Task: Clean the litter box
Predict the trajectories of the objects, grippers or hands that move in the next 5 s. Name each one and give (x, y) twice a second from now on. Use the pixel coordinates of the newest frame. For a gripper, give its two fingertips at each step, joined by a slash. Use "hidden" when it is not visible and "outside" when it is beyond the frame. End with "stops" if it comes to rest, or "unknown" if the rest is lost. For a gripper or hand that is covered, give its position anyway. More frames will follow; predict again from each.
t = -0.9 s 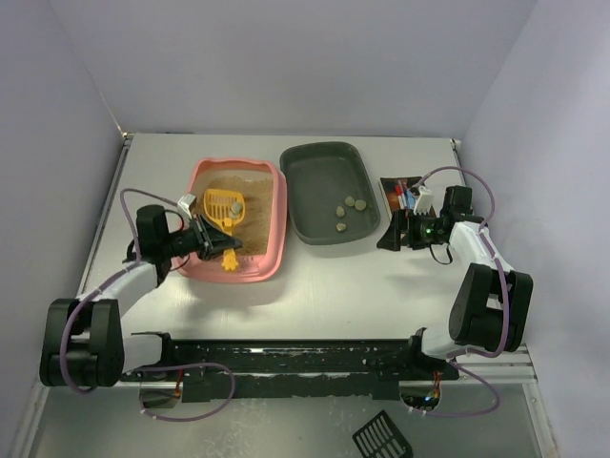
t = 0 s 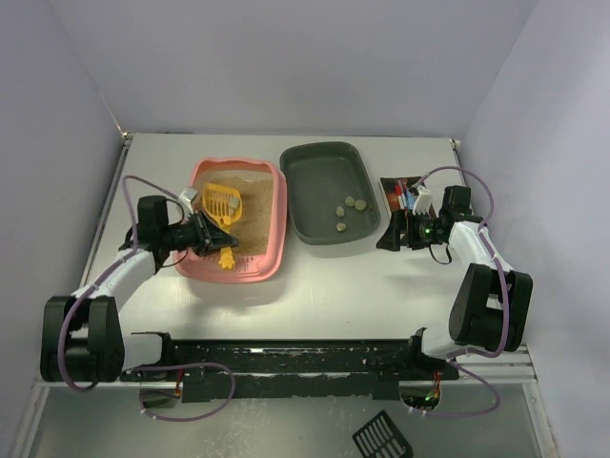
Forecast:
yellow slotted litter scoop: (223, 215) (242, 202) (238, 194) (231, 200) (240, 212) (240, 205) (243, 196) (283, 175) (311, 191) (321, 197) (336, 197)
grey-green litter clump: (234, 202) (254, 193) (249, 184) (241, 190) (253, 202) (253, 195) (254, 189) (285, 166) hidden (355, 180) hidden
small grey-green litter clump: (232, 210) (251, 197) (247, 189) (240, 195) (250, 207) (250, 202) (247, 198) hidden hidden hidden hidden
left gripper: (239, 240)/(236, 245) (256, 231)/(252, 236) (254, 225)/(250, 229) (250, 226)/(246, 230) (256, 236)/(253, 240) (254, 235)/(251, 239) (254, 230)/(250, 234) (289, 201)/(285, 205) (311, 211)/(304, 211) (310, 222)/(304, 218) (328, 242)/(321, 239)

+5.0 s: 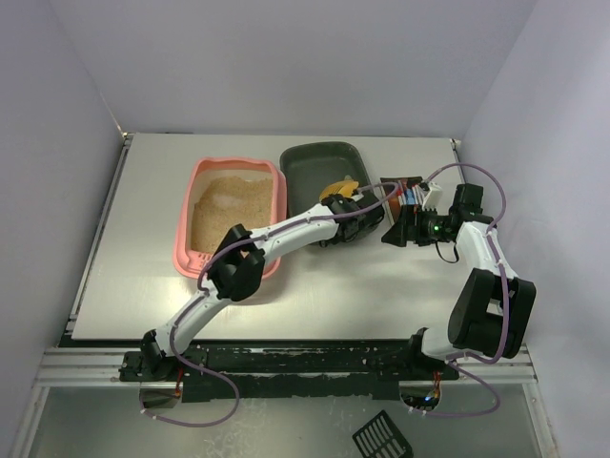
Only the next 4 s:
yellow slotted litter scoop: (337, 197) (321, 202) (303, 179) (248, 166) (226, 198) (230, 199) (232, 201) (243, 210) (242, 211)
left gripper: (329, 242)/(322, 239) (309, 232)/(302, 227) (296, 209)/(291, 213) (257, 205)/(254, 209) (239, 229)/(236, 233) (242, 225)/(238, 229) (243, 225)/(239, 229) (252, 212)/(237, 227) (243, 209)/(217, 217)

